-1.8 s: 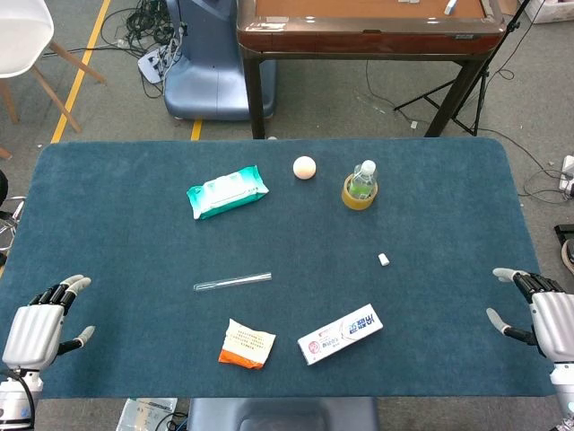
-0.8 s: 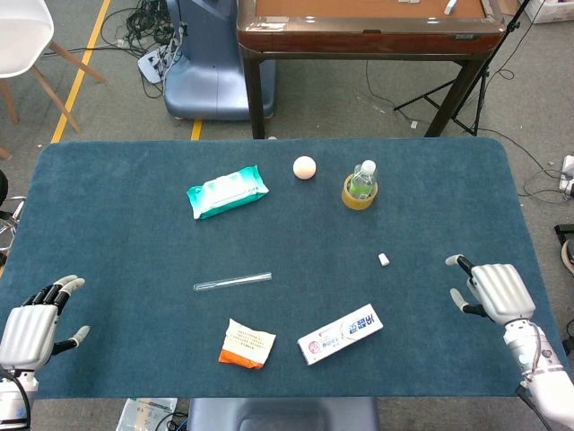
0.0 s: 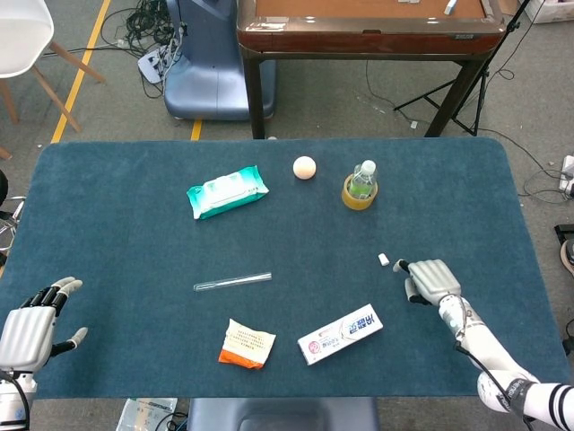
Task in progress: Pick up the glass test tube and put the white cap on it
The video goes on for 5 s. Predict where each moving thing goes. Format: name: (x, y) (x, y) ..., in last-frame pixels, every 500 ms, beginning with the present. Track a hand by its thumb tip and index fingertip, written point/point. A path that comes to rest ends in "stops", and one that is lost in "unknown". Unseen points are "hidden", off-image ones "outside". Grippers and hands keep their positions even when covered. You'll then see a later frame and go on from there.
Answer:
left robot hand: (86, 329)/(82, 283) (87, 329)/(83, 283) (86, 329)/(82, 283) (86, 327)/(82, 282) (113, 309)/(114, 268) (150, 289)/(159, 255) (198, 289)/(206, 264) (228, 289)/(231, 269) (240, 288)/(238, 272) (241, 286)/(241, 275) (239, 285)/(240, 276)
right robot hand: (407, 280)/(395, 269) (402, 278)/(390, 267) (397, 270)/(386, 260) (397, 264)/(386, 254) (420, 255)/(415, 231) (447, 246)/(448, 209) (457, 248)/(458, 210) (462, 251)/(464, 214) (465, 253)/(467, 216) (466, 254)/(468, 217) (467, 257)/(468, 221)

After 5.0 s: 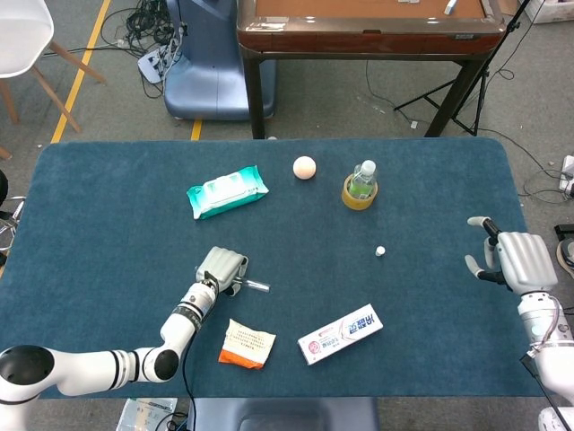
glass test tube: (232, 279) (227, 278) (219, 274) (212, 271) (209, 272) (206, 272) (204, 272) (204, 269) (211, 269) (230, 274) (244, 275)
small white cap: (380, 251) (380, 251) (380, 251) (380, 251) (380, 251) (380, 251) (380, 251) (373, 249) (342, 246) (305, 252) (291, 261)
left robot hand: (239, 285)/(240, 276) (236, 285)/(238, 273) (228, 281)/(230, 269) (222, 278)/(223, 267) (219, 278)/(220, 267) (217, 278)/(218, 266) (215, 277)/(217, 266) (215, 275)/(217, 264) (224, 274)/(226, 262) (244, 277)/(245, 264) (259, 278)/(259, 265)
right robot hand: (467, 257)/(468, 221) (454, 260)/(453, 226) (424, 261)/(425, 235) (397, 260)/(398, 242) (381, 257)/(383, 243) (379, 256)/(381, 245) (378, 256)/(381, 246) (371, 254)/(374, 244) (343, 252)/(344, 240) (308, 259)/(308, 246) (294, 267)/(294, 254)

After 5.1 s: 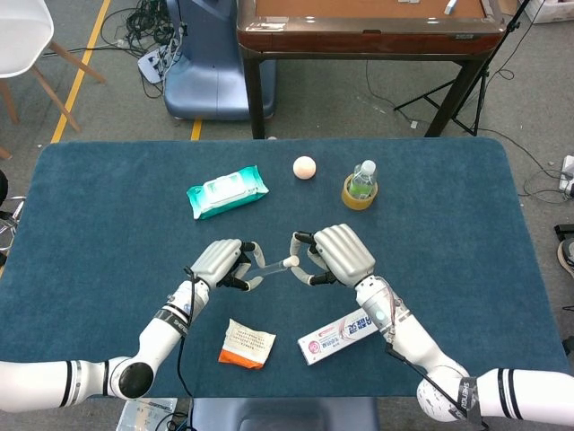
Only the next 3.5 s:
glass test tube: (247, 275) (245, 277) (244, 275) (243, 275) (246, 271) (235, 268) (229, 266) (229, 266)
small white cap: (291, 262) (287, 265) (287, 265) (285, 265) (288, 280) (276, 276) (268, 273) (267, 272)
left robot hand: (261, 278)/(262, 266) (265, 278)/(265, 266) (264, 277)/(265, 264) (260, 277)/(261, 265) (253, 279)/(255, 267) (243, 276)/(244, 265) (237, 274)/(240, 260) (237, 274)/(243, 254)
right robot hand: (293, 268)/(293, 255) (291, 271)/(291, 258) (291, 271)/(290, 258) (291, 271)/(288, 257) (296, 279)/(281, 224) (330, 270)/(321, 213) (354, 264)/(350, 206) (360, 262)/(356, 205)

